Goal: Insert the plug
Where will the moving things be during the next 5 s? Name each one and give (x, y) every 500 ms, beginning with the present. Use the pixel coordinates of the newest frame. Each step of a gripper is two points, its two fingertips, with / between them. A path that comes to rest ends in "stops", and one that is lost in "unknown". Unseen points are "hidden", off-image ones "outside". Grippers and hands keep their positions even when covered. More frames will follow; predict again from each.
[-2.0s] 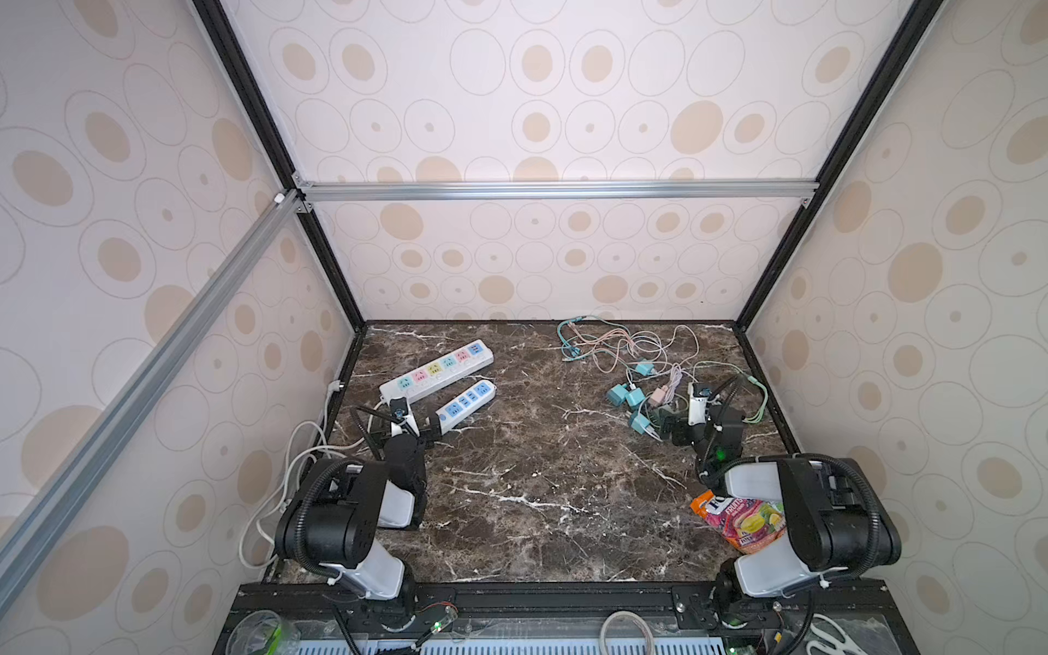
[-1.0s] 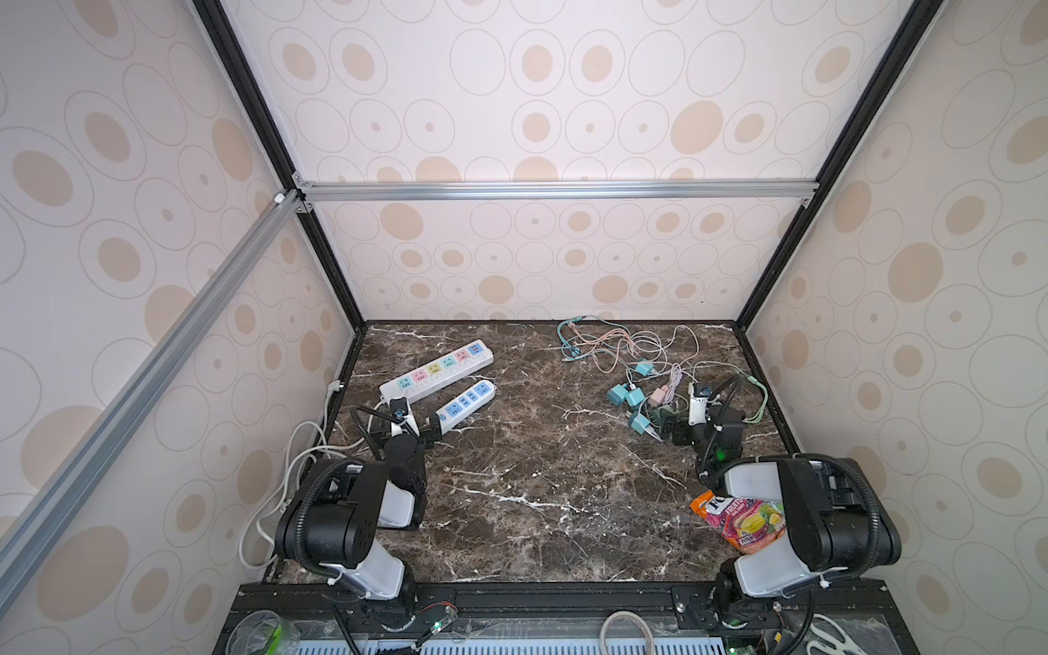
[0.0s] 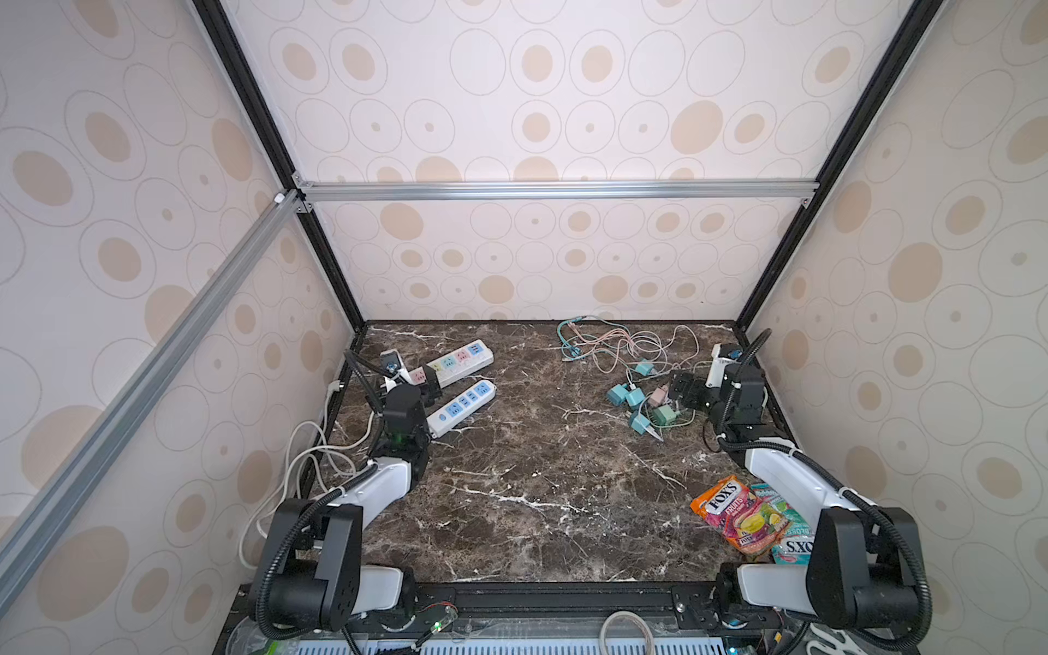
long white power strip with multicolored sockets: (436, 372) (436, 372) (436, 372) (441, 376) (453, 388) (487, 414) (517, 441) (520, 450) stops
short white power strip with blue sockets: (460, 408) (460, 408) (460, 408) (462, 410) (467, 414) (490, 440) (507, 469) (509, 479) stops
left gripper: (398, 375)/(432, 368) (429, 362)/(455, 357) (427, 342)/(450, 338) (427, 355)/(448, 349) (441, 379)/(463, 370) (489, 402)/(509, 391) (549, 428)/(568, 419) (563, 437)/(583, 429) (534, 425)/(552, 415) (496, 456)/(512, 444) (481, 466)/(497, 453)
right gripper: (668, 390)/(678, 372) (658, 382)/(675, 362) (641, 383)/(655, 364) (630, 381)/(643, 363) (628, 380)/(641, 362) (625, 380)/(638, 362) (624, 380)/(636, 362) (625, 382)/(635, 364) (609, 394)/(621, 376) (601, 400)/(612, 382) (591, 405)/(604, 387)

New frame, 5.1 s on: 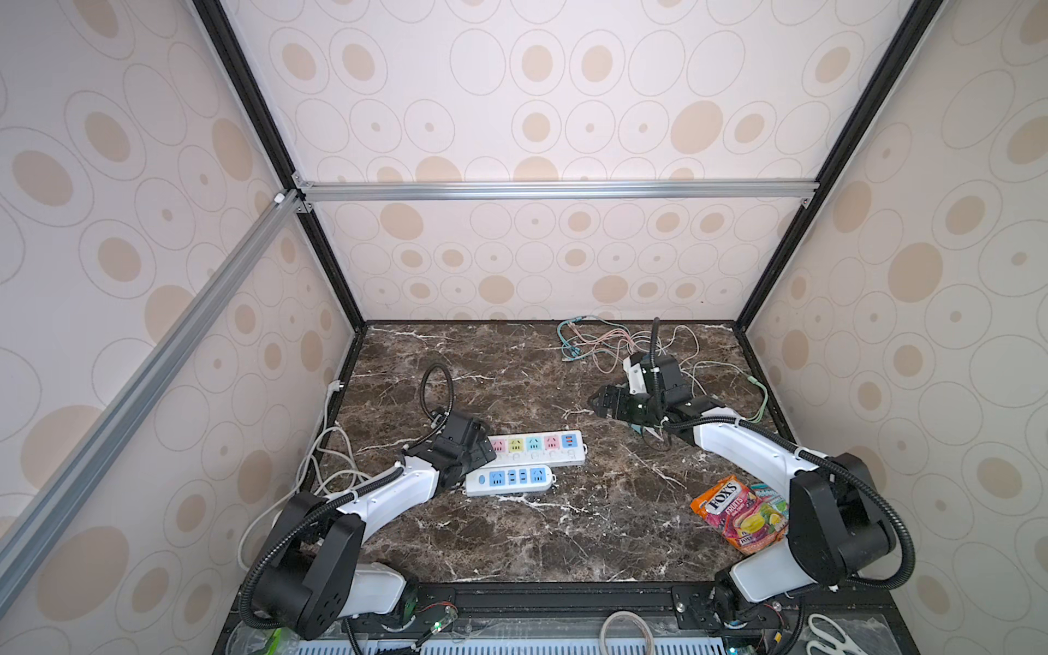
long white power strip with multicolored sockets: (519, 450) (534, 445) (549, 439) (549, 439) (549, 439) (549, 439) (549, 439) (549, 439) (549, 439) (553, 437) (563, 434)
short white power strip with blue sockets: (509, 480) (509, 480) (522, 481) (526, 487) (532, 498) (539, 515) stops
left gripper: (480, 467)/(495, 454) (493, 463)/(508, 452) (509, 458)/(524, 447) (518, 475)/(534, 464) (537, 502)/(553, 490) (567, 522)/(584, 507) (583, 523)/(601, 508) (546, 473)/(563, 459) (510, 451)/(526, 440) (511, 453)/(528, 442) (521, 442)/(537, 432)
right gripper: (589, 406)/(603, 388) (586, 408)/(598, 390) (586, 408)/(598, 390) (582, 408)/(593, 390) (579, 409)/(589, 391) (578, 415)/(588, 398) (583, 416)/(592, 398) (573, 413)/(580, 395) (563, 411)/(565, 392) (561, 416)/(562, 397) (568, 426)/(567, 404)

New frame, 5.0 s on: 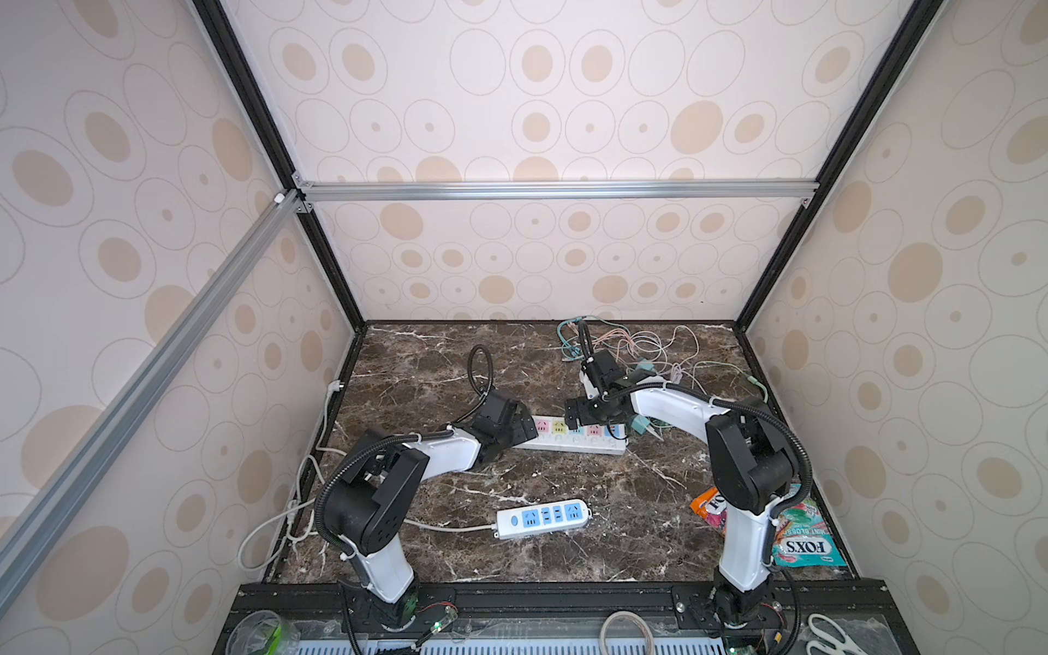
teal charger plug with white cable: (640, 424) (640, 424) (640, 424) (640, 424) (640, 424) (639, 425) (636, 426) (629, 447) (574, 437) (598, 460) (591, 462)
green charger cube: (663, 416) hidden hidden hidden hidden hidden hidden hidden hidden hidden (661, 437)
left gripper: (521, 442)/(537, 432) (517, 442)/(533, 432) (523, 433)/(540, 425) (522, 427)/(540, 421) (522, 430)/(540, 423) (522, 432)/(540, 425) (522, 431)/(539, 421) (522, 431)/(539, 421) (525, 437)/(540, 427) (552, 460)/(565, 439) (571, 506)/(589, 483)
right gripper: (568, 426)/(567, 404) (579, 418)/(579, 396) (614, 420)/(618, 398) (639, 426)/(645, 403) (639, 436)/(643, 413) (635, 440)/(637, 418) (634, 435)/(636, 413) (617, 436)/(614, 413) (601, 433)/(594, 409) (624, 437)/(622, 416) (621, 437)/(619, 416)

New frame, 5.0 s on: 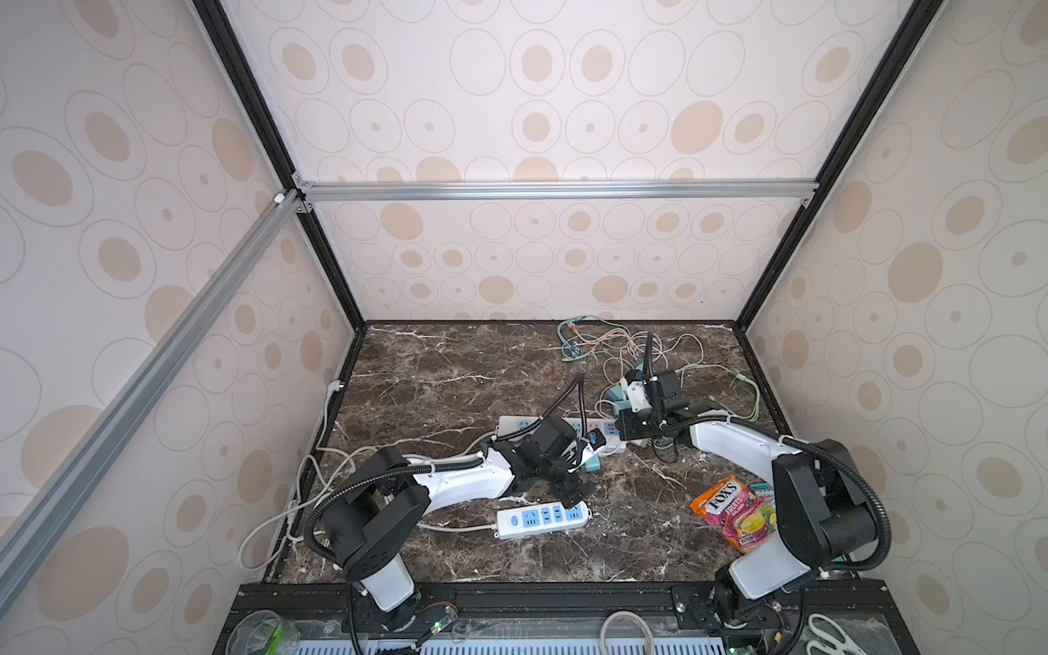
teal charger plug with white cable: (591, 462) (594, 462) (599, 464) (605, 466) (606, 467) (603, 462) (621, 406) (650, 333) (649, 325) (632, 307) (631, 322)
teal charger cube: (622, 406) (622, 406) (622, 406) (622, 406) (622, 406) (622, 406) (622, 407) (623, 410) (641, 415) (652, 419) (652, 419)
pink charger cube: hidden hidden hidden hidden hidden hidden (639, 437) (640, 436) (660, 421) (671, 414) (671, 414)
left gripper: (571, 506)/(589, 483) (567, 509)/(586, 490) (572, 504)/(594, 484) (577, 499)/(601, 480) (584, 492)/(606, 474) (592, 478)/(608, 461) (613, 424)/(628, 408) (645, 350)/(657, 337) (643, 341)/(655, 328) (626, 325)/(639, 312) (625, 338)/(638, 325)
right gripper: (621, 437)/(619, 416) (621, 437)/(619, 416) (621, 437)/(619, 416) (621, 437)/(619, 416) (621, 437)/(620, 416) (622, 435)/(621, 413) (624, 429)/(624, 408) (631, 427)/(631, 406) (663, 417)/(669, 397) stops

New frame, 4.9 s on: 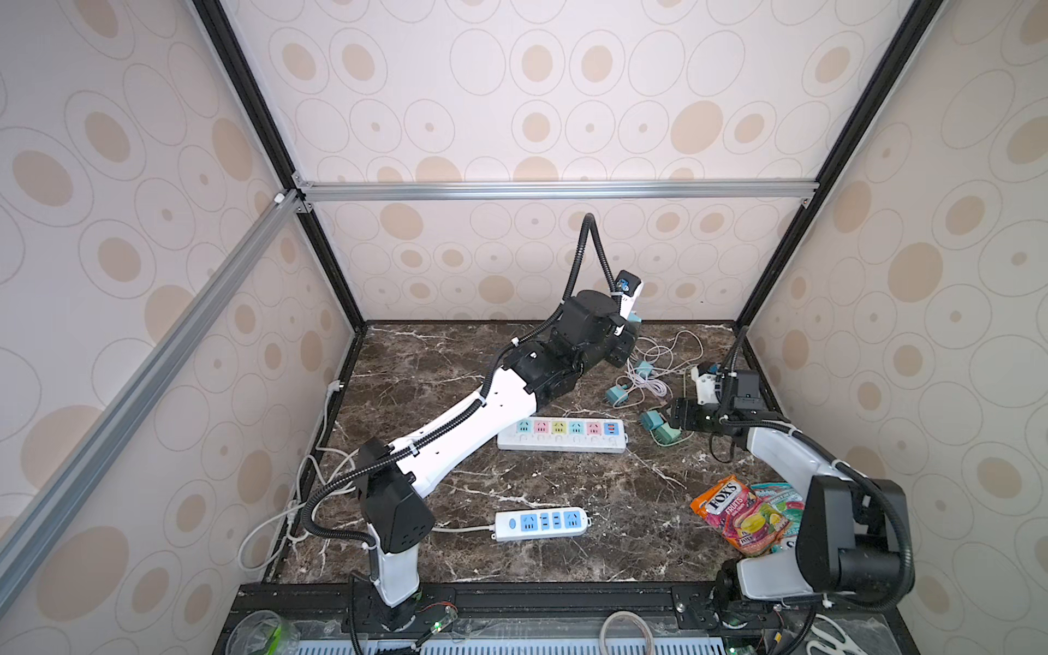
teal charger plug with white cable: (632, 321) (623, 331) (608, 347) (592, 364) (588, 369) (580, 362) (567, 347) (566, 348) (556, 342) (551, 341) (540, 344)
left gripper: (626, 337)/(639, 324) (616, 348)/(629, 334) (601, 364)/(615, 351) (587, 381)/(601, 367) (582, 384)/(597, 371) (574, 376)/(588, 365) (562, 362)/(575, 352) (561, 362)/(575, 353) (552, 357)/(566, 347) (546, 355)/(559, 346) (535, 358)/(550, 349)
right gripper: (671, 422)/(675, 403) (662, 413)/(664, 396) (666, 408)/(664, 391) (670, 407)/(663, 391) (670, 412)/(663, 395) (675, 402)/(669, 385) (670, 402)/(669, 384) (635, 419)/(640, 401) (556, 449)/(555, 433) (542, 459)/(537, 443) (564, 466)/(558, 446)

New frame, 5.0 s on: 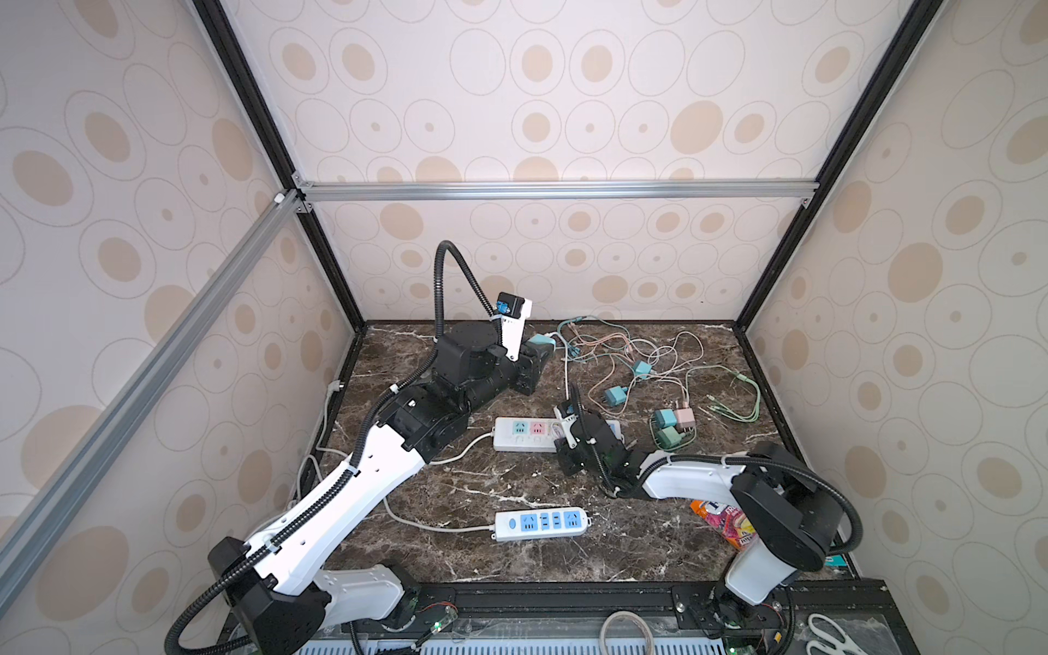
teal charger plug with white cable: (540, 342) (531, 364) hidden hidden hidden hidden hidden hidden (513, 383) (522, 388) (527, 391)
left gripper: (535, 357)/(550, 347) (526, 378)/(541, 370) (506, 366)/(521, 361) (465, 321)/(479, 316) (442, 301)/(456, 295) (427, 291)/(442, 285) (449, 341)/(464, 336) (478, 369)/(491, 360) (507, 394)/(517, 382) (517, 400)/(526, 389) (522, 404)/(531, 392)
right gripper: (563, 472)/(557, 452) (579, 386)/(576, 369) (547, 346)/(544, 330) (536, 337)/(533, 322) (522, 329)/(518, 315) (504, 321)/(499, 306) (511, 373)/(507, 358) (525, 376)/(523, 361) (539, 376)/(537, 361) (539, 382)/(537, 368) (539, 388)/(537, 375)

